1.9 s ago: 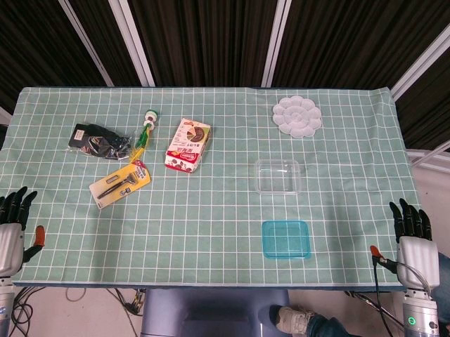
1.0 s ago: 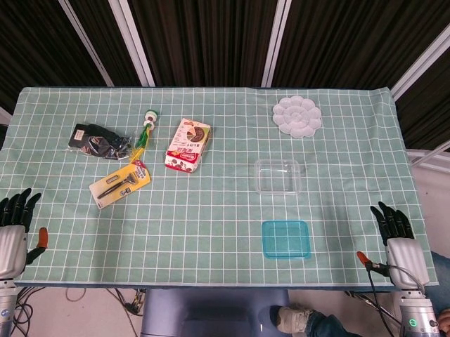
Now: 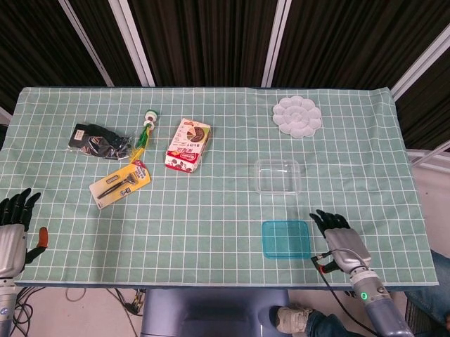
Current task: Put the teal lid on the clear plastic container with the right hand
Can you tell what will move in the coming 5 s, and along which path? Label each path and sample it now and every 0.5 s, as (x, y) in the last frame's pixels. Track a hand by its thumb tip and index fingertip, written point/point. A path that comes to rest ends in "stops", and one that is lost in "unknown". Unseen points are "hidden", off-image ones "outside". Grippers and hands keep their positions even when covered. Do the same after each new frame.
right robot hand: (320, 267)/(310, 214) (285, 267)/(278, 219) (284, 260)/(280, 213) (285, 261)/(281, 214) (285, 261)/(281, 215) (285, 262)/(281, 216) (284, 262)/(279, 216) (282, 261)/(275, 215) stops

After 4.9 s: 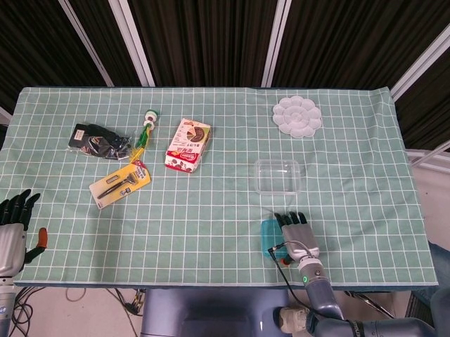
teal lid: (285, 238) (284, 237) (285, 234) (290, 222) (293, 194) (287, 175) (279, 168) (275, 171) (275, 173) (278, 174) (279, 174)
right robot hand: (282, 260)/(275, 213) (281, 259)/(275, 213) (282, 257)/(276, 210) (286, 245)/(281, 196) (290, 218)/(285, 166) (282, 197)/(278, 149) (273, 188)/(270, 143) (270, 191)/(265, 147) (272, 193)/(265, 149) (274, 194)/(269, 151) (275, 194)/(271, 151)

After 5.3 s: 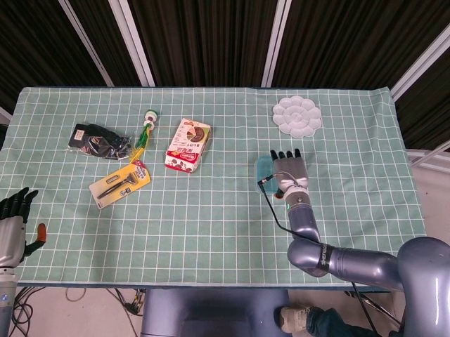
right robot hand: (276, 194)/(271, 150) (274, 196)/(269, 152) (272, 196)/(268, 153) (272, 197)/(268, 153) (273, 197)/(269, 154) (273, 196)/(269, 155) (275, 194)/(271, 158) (280, 188)/(279, 168) (287, 186)/(289, 180) (290, 188)/(292, 184) (290, 189)/(291, 185)

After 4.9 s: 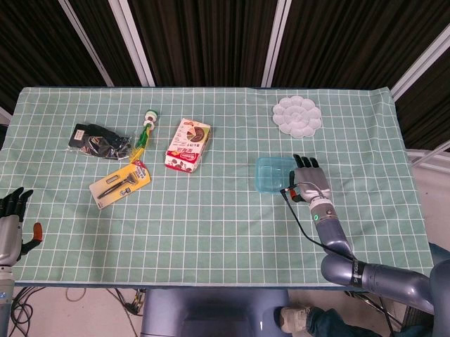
right robot hand: (290, 189)/(291, 185) (288, 187)/(290, 184) (284, 170)/(286, 166) (286, 161)/(288, 157) (289, 163)/(290, 159) (287, 161)/(288, 158) (270, 155)/(272, 152) (262, 155)/(263, 152) stops

